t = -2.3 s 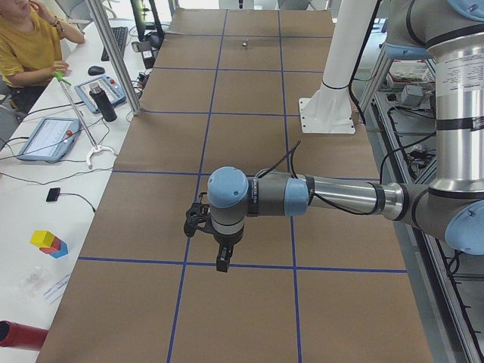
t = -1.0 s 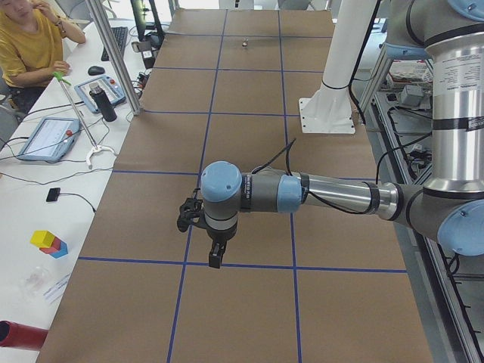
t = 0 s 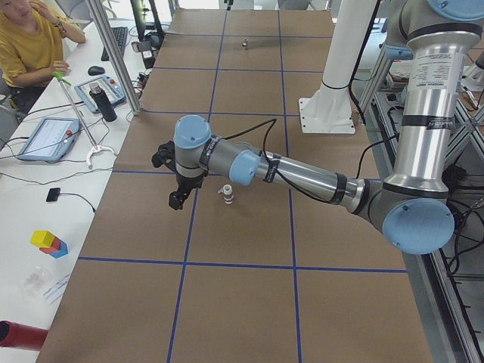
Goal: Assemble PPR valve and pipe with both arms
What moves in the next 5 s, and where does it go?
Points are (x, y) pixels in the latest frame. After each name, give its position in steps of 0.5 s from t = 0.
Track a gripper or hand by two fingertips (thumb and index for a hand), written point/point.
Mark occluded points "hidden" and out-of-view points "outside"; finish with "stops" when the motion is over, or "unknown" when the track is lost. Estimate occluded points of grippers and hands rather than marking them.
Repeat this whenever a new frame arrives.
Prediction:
white PPR valve: (228, 194) (228, 194) (228, 194) (228, 194) (228, 194) (228, 194) (228, 194) (228, 194) (222, 178) (217, 159) (222, 140)
robot's left gripper: (180, 199)/(196, 180) (201, 185)/(213, 167) (216, 187)/(225, 170) (223, 194)/(232, 177) (224, 197)/(233, 181) (224, 199)/(232, 185) (223, 200)/(230, 187) (224, 198)/(229, 189) (222, 189)/(226, 181) (213, 162)/(217, 155) (224, 130)/(226, 124)

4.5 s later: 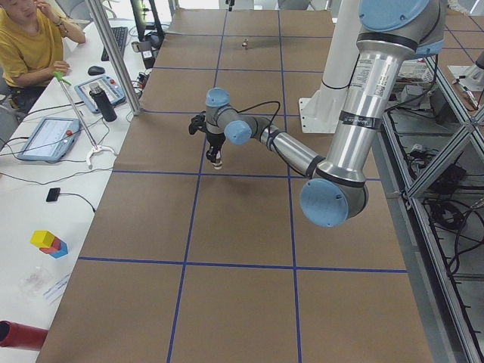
white PPR valve: (217, 160) (222, 140) (228, 121) (231, 107) stops
robot's left gripper: (213, 162)/(217, 155) (224, 131)/(226, 124) (226, 114)/(227, 109) (231, 109)/(230, 103) (232, 108)/(231, 102) (232, 108)/(231, 103) (232, 109)/(231, 101) (232, 100)/(233, 88) (225, 111)/(232, 99) (189, 161)/(206, 146) (185, 215)/(205, 195)
robot's right gripper: (231, 13)/(228, 7) (231, 13)/(228, 7) (231, 14)/(229, 7) (231, 14)/(229, 7) (231, 14)/(229, 7) (231, 14)/(229, 7) (231, 14)/(229, 7) (231, 14)/(229, 7) (232, 13)/(230, 7) (237, 18)/(235, 11) (246, 29)/(242, 22)

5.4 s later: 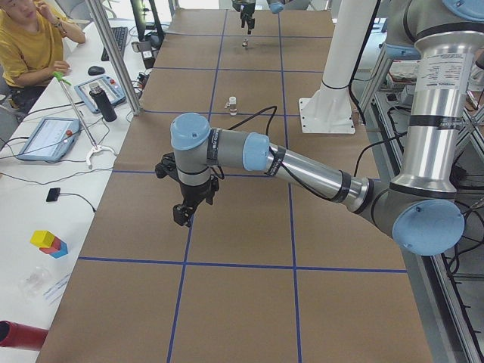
small metal pipe fitting: (245, 43) (245, 43) (245, 43) (245, 43) (245, 44) (245, 44) (242, 44) (236, 42) (231, 44) (229, 56) (227, 68)
hand on the right: (36, 8)/(34, 2) (36, 8)/(34, 2) (37, 8)/(34, 2) (37, 8)/(35, 2) (37, 8)/(35, 2) (37, 8)/(35, 2) (38, 8)/(36, 2) (38, 8)/(37, 2) (41, 9)/(39, 2) (46, 10)/(45, 5) (52, 12)/(51, 7)
robot's left gripper: (188, 225)/(209, 205) (190, 226)/(210, 206) (188, 227)/(209, 207) (190, 229)/(211, 209) (192, 231)/(212, 211) (192, 232)/(213, 212) (194, 234)/(214, 214) (211, 253)/(225, 228) (226, 261)/(231, 233) (228, 274)/(232, 246) (229, 275)/(233, 247)
robot's right gripper: (250, 36)/(244, 30) (249, 42)/(243, 36) (251, 46)/(245, 40) (250, 46)/(246, 42) (250, 46)/(247, 42) (249, 45)/(247, 43) (246, 46)/(244, 44) (239, 45)/(238, 43) (232, 38)/(231, 36) (227, 47)/(227, 45) (229, 65)/(231, 63)

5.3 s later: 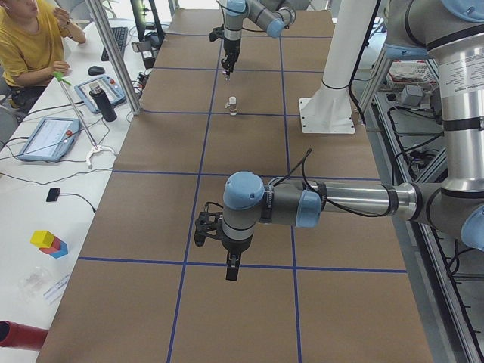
small metal pipe fitting: (226, 75) (231, 88) (231, 91) (230, 93) stops
hand on the right: (55, 13)/(54, 8) (53, 14)/(51, 8) (50, 15)/(48, 10) (47, 16)/(44, 11) (45, 20)/(43, 16) (49, 33)/(48, 32) (52, 46)/(54, 49) (55, 57)/(58, 62) stops
robot's right gripper: (229, 76)/(231, 74) (234, 89)/(236, 87) (230, 95)/(233, 92) (230, 96)/(233, 93) (232, 94)/(234, 91) (232, 94)/(235, 91) (234, 96)/(237, 93) stops

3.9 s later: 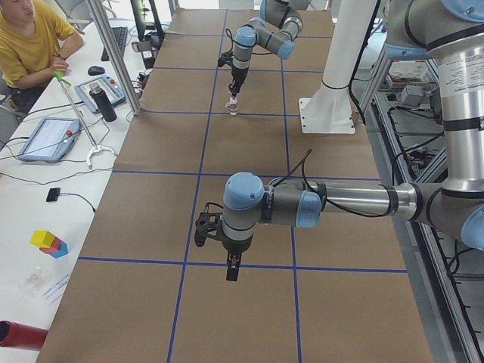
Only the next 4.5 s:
hand on the left: (63, 61)/(68, 67) (63, 61)/(68, 67) (63, 61)/(68, 67) (63, 61)/(68, 67) (63, 61)/(68, 67) (63, 61)/(68, 67) (63, 61)/(68, 66) (62, 61)/(68, 66) (62, 61)/(67, 65) (44, 22)/(45, 17)
robot's left gripper: (231, 277)/(235, 249) (231, 277)/(235, 249) (231, 277)/(235, 249) (231, 277)/(235, 249) (235, 284)/(237, 255) (235, 286)/(237, 257) (235, 277)/(238, 248) (229, 261)/(233, 233) (222, 253)/(227, 226) (221, 254)/(227, 228)
robot's right gripper: (235, 97)/(238, 94) (235, 97)/(237, 94) (234, 98)/(237, 94) (229, 97)/(236, 87) (213, 76)/(220, 66) (206, 44)/(208, 35) (217, 20)/(215, 11) (233, 9)/(231, 2) (239, 8)/(239, 0) (240, 7)/(240, 0)

